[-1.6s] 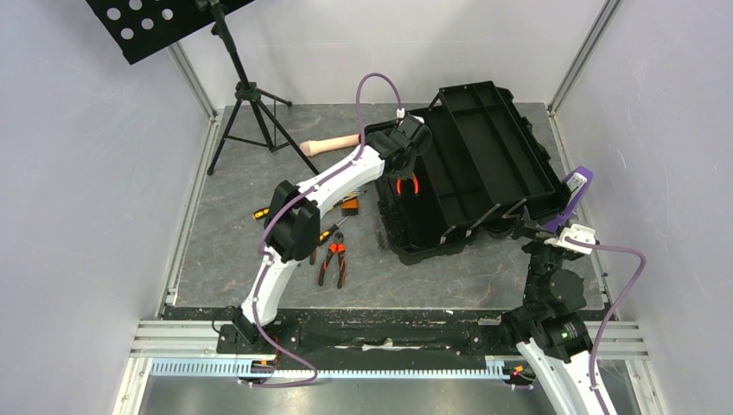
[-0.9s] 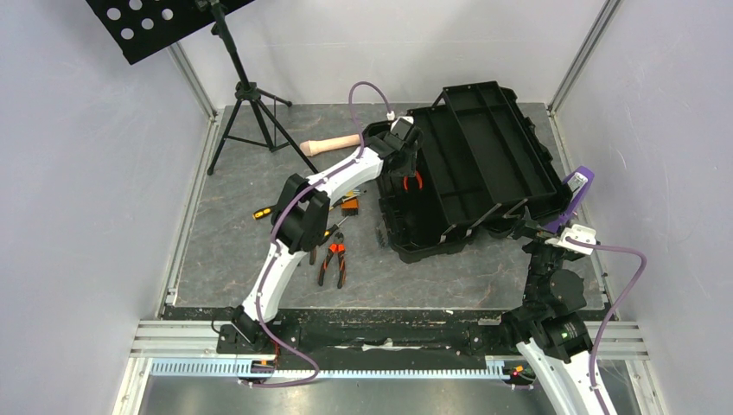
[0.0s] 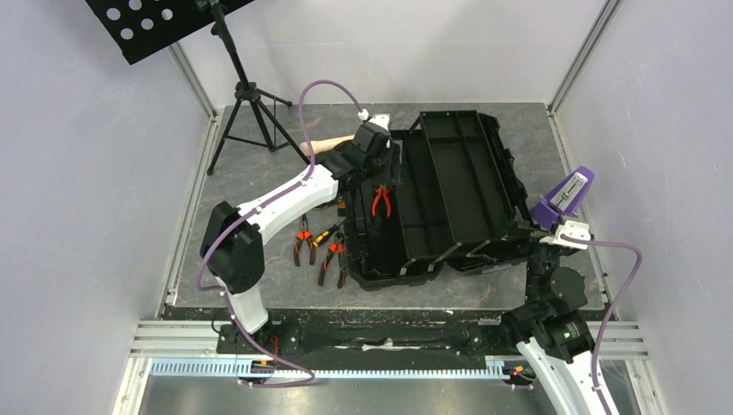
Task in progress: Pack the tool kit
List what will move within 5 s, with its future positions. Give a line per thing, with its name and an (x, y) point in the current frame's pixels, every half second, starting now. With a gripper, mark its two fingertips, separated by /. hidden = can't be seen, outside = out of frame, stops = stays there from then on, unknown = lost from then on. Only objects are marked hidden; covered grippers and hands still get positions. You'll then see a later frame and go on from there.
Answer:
black toolbox: (433, 198) (433, 198) (436, 197) (451, 190) (457, 187) stops
orange needle-nose pliers: (381, 198) (381, 198) (385, 197) (402, 187) (410, 183) (410, 183) (410, 183) (410, 183) (410, 183) hidden hidden
large orange and black pliers: (334, 260) (334, 260) (334, 260) (334, 260) (334, 260) (334, 260) (334, 260) (338, 254) (347, 224) (377, 221) (407, 218)
robot's left gripper: (379, 174)/(401, 175) (334, 193)/(360, 190) (350, 219)/(365, 217) (374, 199)/(382, 197) (359, 184)/(384, 178) (316, 241)/(338, 240) (317, 268)/(331, 268) (327, 269)/(327, 269) (334, 228)/(334, 228) (380, 211)/(381, 211) (399, 221)/(399, 221)
robot's right gripper: (516, 206)/(556, 212) (494, 192)/(535, 187) (486, 196)/(526, 189) (487, 199)/(526, 193) (487, 200)/(527, 193) (487, 200)/(526, 193) (491, 199)/(531, 192) (502, 194)/(543, 191) (508, 194)/(550, 194) (514, 196)/(556, 196) (515, 196)/(558, 197)

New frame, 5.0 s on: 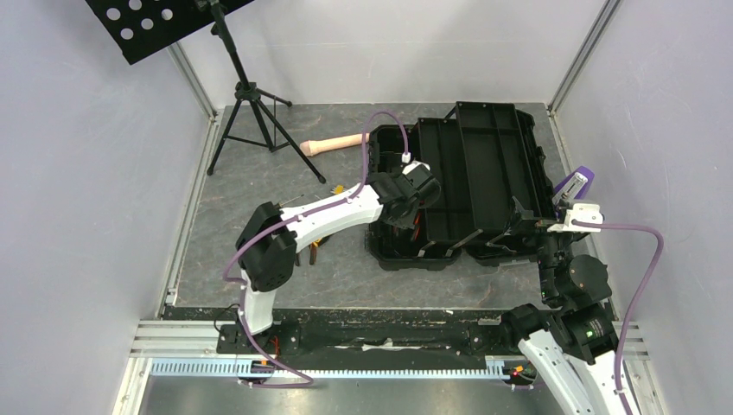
small orange and black pliers: (305, 242) (305, 242) (305, 242) (305, 242) (305, 242) (303, 241) (301, 239) (297, 228) (351, 194) (406, 193) (409, 205)
robot's left gripper: (400, 222)/(400, 222) (405, 231)/(408, 232) (403, 230)/(411, 232) (401, 211)/(421, 213) (324, 213)/(347, 210) (282, 245)/(299, 239) (293, 248)/(296, 246) (286, 240)/(288, 238) (343, 196)/(346, 196) (392, 192)/(395, 193) (398, 204)/(402, 206)

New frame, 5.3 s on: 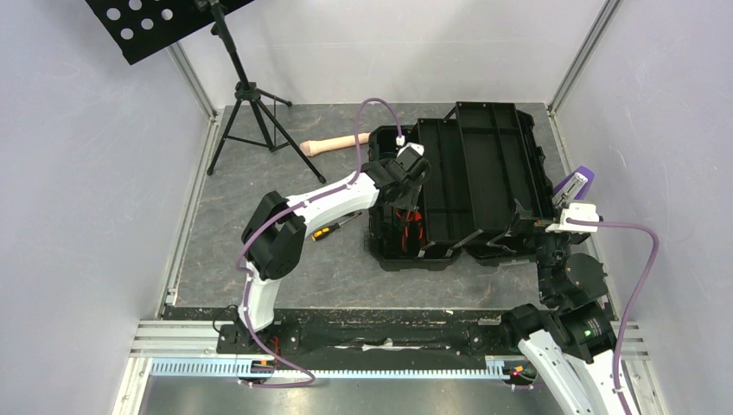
yellow and black screwdriver: (334, 227) (334, 227) (334, 227) (334, 227) (333, 241) (336, 230) (373, 189) (449, 167) (484, 174) (496, 182) (503, 187)
robot's left gripper: (393, 199)/(409, 204) (351, 181)/(378, 184) (308, 212)/(335, 217) (312, 230)/(334, 237) (323, 254)/(330, 256) (324, 253)/(331, 255) (364, 209)/(371, 210) (451, 181)/(457, 180) (488, 192)/(495, 191) (483, 193)/(501, 189) (408, 163)/(429, 164)

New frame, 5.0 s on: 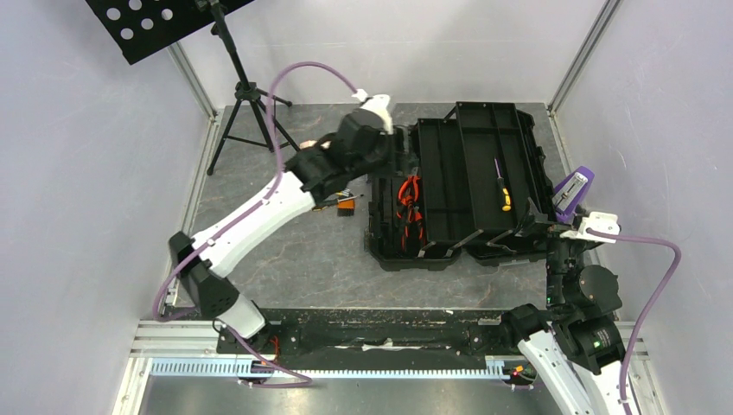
yellow and black screwdriver: hidden (275, 207) (274, 207) (278, 205) (285, 217) (309, 206) (366, 174) (446, 163) (478, 181) (491, 189) (490, 189)
robot's left gripper: (394, 161)/(416, 163) (280, 194)/(306, 194) (258, 206)/(284, 201) (265, 214)/(284, 210) (284, 219)/(287, 218) (305, 217)/(308, 216) (361, 178)/(363, 177) (447, 174)/(449, 174) (496, 192)/(500, 191) (482, 186)/(499, 184) (389, 160)/(410, 161)

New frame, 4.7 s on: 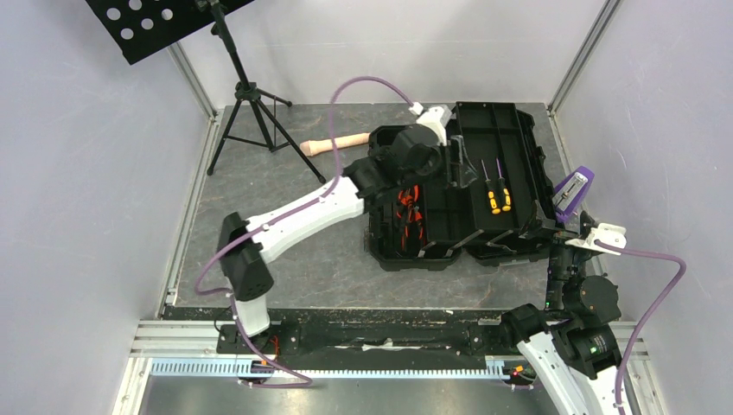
yellow and black screwdriver: hidden (336, 202) (336, 202) (336, 203) (335, 209) (333, 213) (335, 220) (373, 197) (439, 174) (481, 171) (481, 183)
robot's left gripper: (454, 172)/(474, 173) (333, 179)/(354, 177) (321, 190)/(343, 188) (321, 201)/(342, 199) (321, 221)/(336, 218) (331, 227)/(336, 226) (332, 237)/(337, 237) (362, 213)/(367, 212) (440, 191)/(444, 190) (478, 187)/(482, 186) (477, 185)/(492, 181)
robot's right gripper: (537, 199)/(580, 208) (532, 200)/(575, 207) (530, 199)/(573, 206) (527, 199)/(570, 206) (526, 199)/(568, 206) (524, 199)/(566, 205) (522, 199)/(564, 205) (523, 199)/(564, 205) (527, 201)/(569, 208) stops

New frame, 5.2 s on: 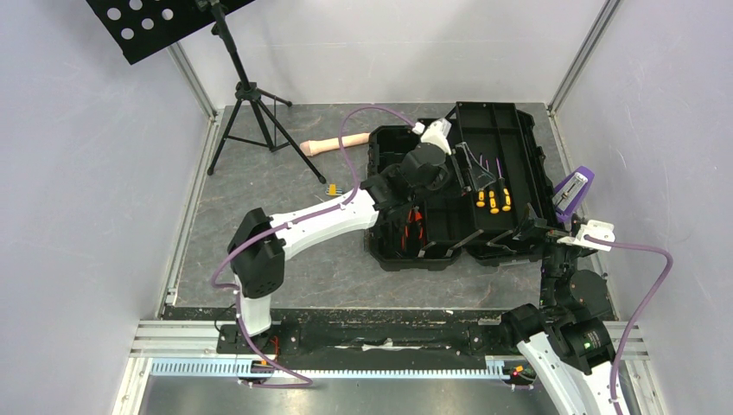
yellow hex key set: (336, 190) hidden (336, 190) (336, 190) (334, 191) (329, 195) (344, 181) (376, 165) (433, 148) (435, 148) (451, 149)
robot's left gripper: (474, 182)/(493, 178) (379, 157)/(404, 151) (307, 190)/(333, 180) (320, 193)/(340, 178) (323, 194)/(335, 184) (324, 194)/(324, 194) (325, 193)/(325, 193) (376, 160)/(376, 160) (432, 146)/(432, 146) (433, 147)/(433, 147) (451, 145)/(451, 145)

